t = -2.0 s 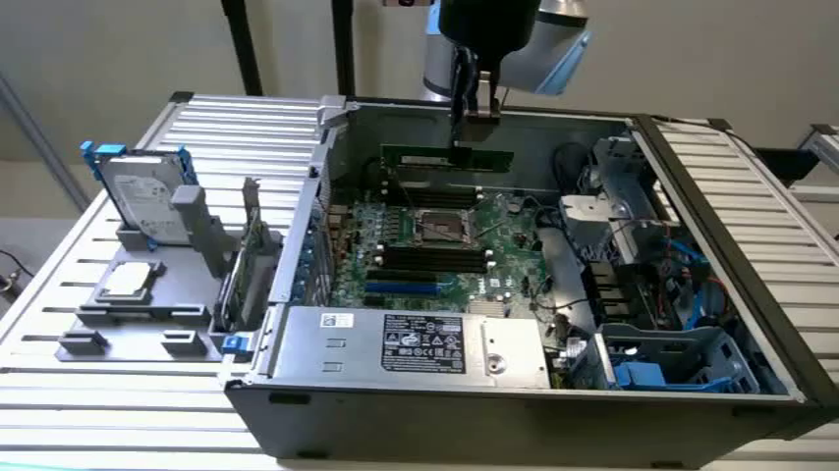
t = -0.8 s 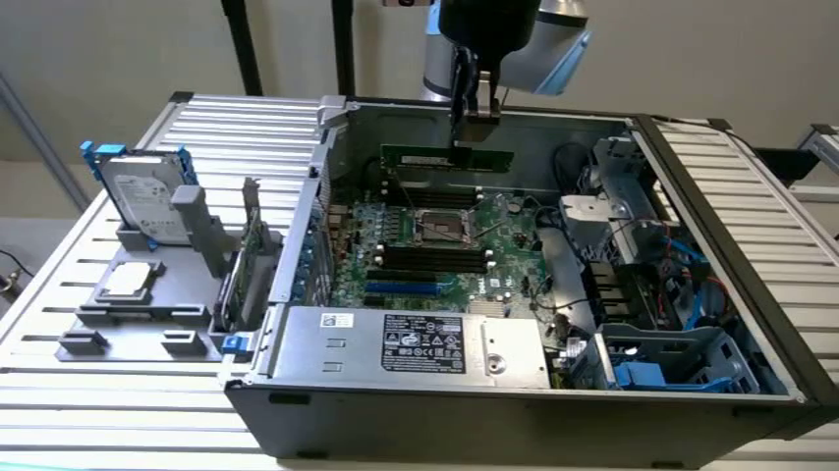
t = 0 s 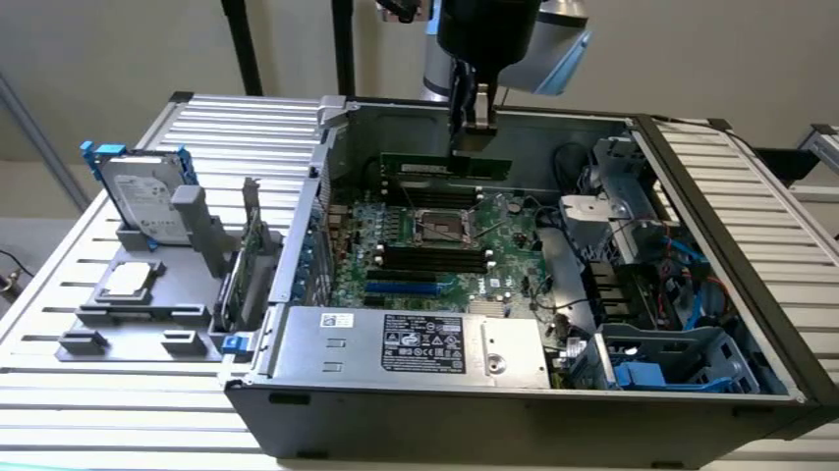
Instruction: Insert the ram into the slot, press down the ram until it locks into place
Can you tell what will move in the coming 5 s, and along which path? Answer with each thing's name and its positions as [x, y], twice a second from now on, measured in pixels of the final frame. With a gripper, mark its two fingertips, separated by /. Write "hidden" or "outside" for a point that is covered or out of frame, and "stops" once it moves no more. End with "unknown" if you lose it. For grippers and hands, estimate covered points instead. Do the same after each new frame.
green RAM stick: [446, 166] [447, 173] [447, 179] [446, 186] [445, 192] [445, 198] [444, 205] [443, 211] [443, 217] [442, 223] [441, 229]
black two-finger gripper: [459, 169]/[459, 164] [460, 175]/[460, 170] [460, 182]/[460, 177] [459, 188]/[459, 183] [458, 195]/[458, 190] [457, 201]/[457, 196] [455, 208]/[455, 203] [454, 215]/[454, 209] [453, 221]/[453, 216] [452, 227]/[452, 222] [451, 233]/[451, 228]

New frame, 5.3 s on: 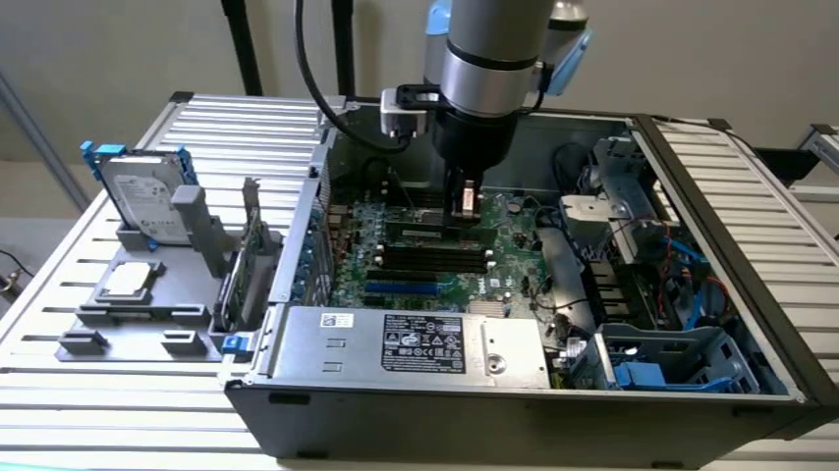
green RAM stick: [440, 233] [440, 238] [439, 243] [438, 247] [438, 247] stops
black two-finger gripper: [451, 237]/[451, 232] [450, 241]/[450, 236] [448, 246]/[448, 241] [448, 249]/[448, 244] [447, 250]/[447, 245] stops

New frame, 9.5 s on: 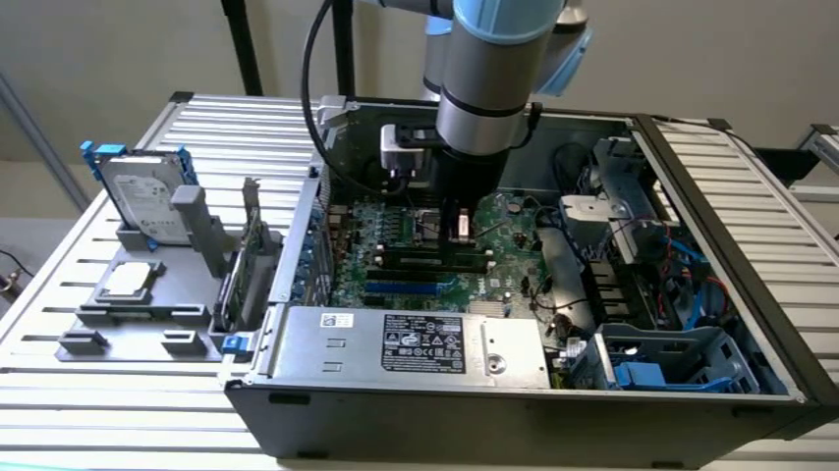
black two-finger gripper: [446, 263]/[447, 243] [446, 258]/[447, 241] [447, 252]/[448, 239] [448, 247]/[448, 237] [448, 242]/[448, 235] [447, 239]/[447, 234] [446, 239]/[446, 234] [444, 243]/[444, 237] [443, 245]/[443, 240] stops

